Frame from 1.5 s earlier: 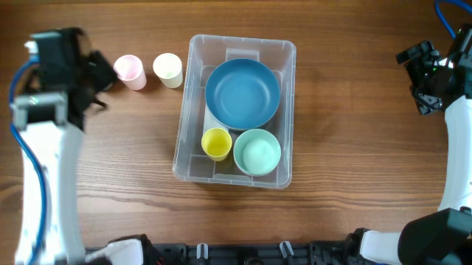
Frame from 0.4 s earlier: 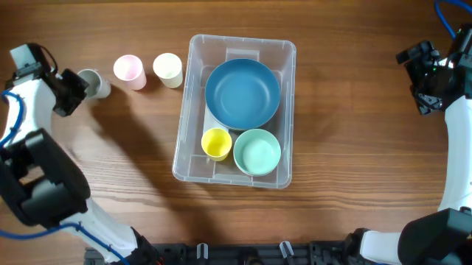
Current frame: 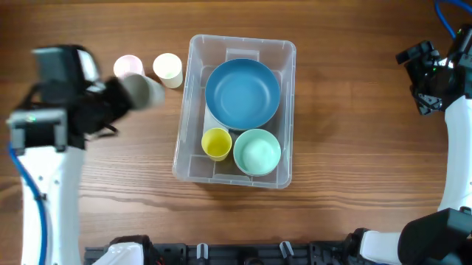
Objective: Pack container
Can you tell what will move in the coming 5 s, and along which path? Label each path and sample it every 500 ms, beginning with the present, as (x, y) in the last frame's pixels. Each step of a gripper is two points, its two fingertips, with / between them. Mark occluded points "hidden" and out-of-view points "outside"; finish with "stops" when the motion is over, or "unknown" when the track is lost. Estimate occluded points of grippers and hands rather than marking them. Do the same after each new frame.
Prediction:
grey cup: (143, 92) (169, 109) (195, 126) (215, 141) stops
pink cup: (131, 72) (131, 72) (131, 72) (131, 72) (131, 72) (132, 72) (147, 80) (189, 112) (216, 135) stops
robot's left gripper: (124, 99)/(124, 99) (197, 146)/(197, 146) (204, 132)/(208, 132) (170, 115)/(193, 110) (98, 73)/(108, 61) (123, 78)/(128, 72) (123, 80)/(123, 80) (177, 123)/(178, 123) (184, 134)/(202, 132) (123, 68)/(142, 58) (154, 80)/(169, 70)

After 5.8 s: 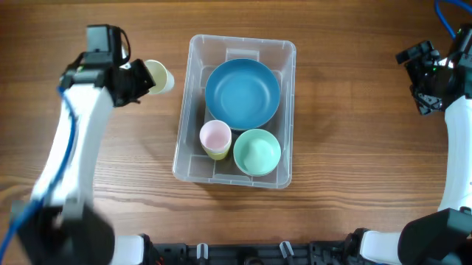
cream cup: (157, 77) (209, 138) (214, 139) stops
robot's left gripper: (145, 84)/(145, 84) (195, 139)/(195, 139) (197, 135)/(200, 135) (187, 115)/(227, 111) (140, 100)/(188, 95) (81, 139)/(126, 124) (111, 161)/(148, 151) (118, 171)/(153, 160) (120, 177)/(154, 166) stops
robot's right gripper: (401, 58)/(417, 94) (401, 59)/(417, 94) (401, 58)/(417, 94) (401, 59)/(417, 94) (401, 58)/(417, 94) (401, 59)/(417, 94) (401, 59)/(417, 94) (401, 58)/(417, 94) (401, 59)/(417, 94) (380, 70)/(400, 103) (358, 133)/(391, 146)

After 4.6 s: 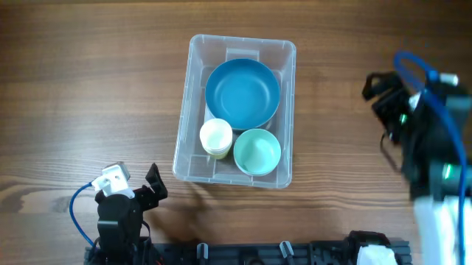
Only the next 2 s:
robot's right gripper: (372, 80)/(394, 110) (352, 139)/(387, 149) (341, 147)/(375, 155) stops

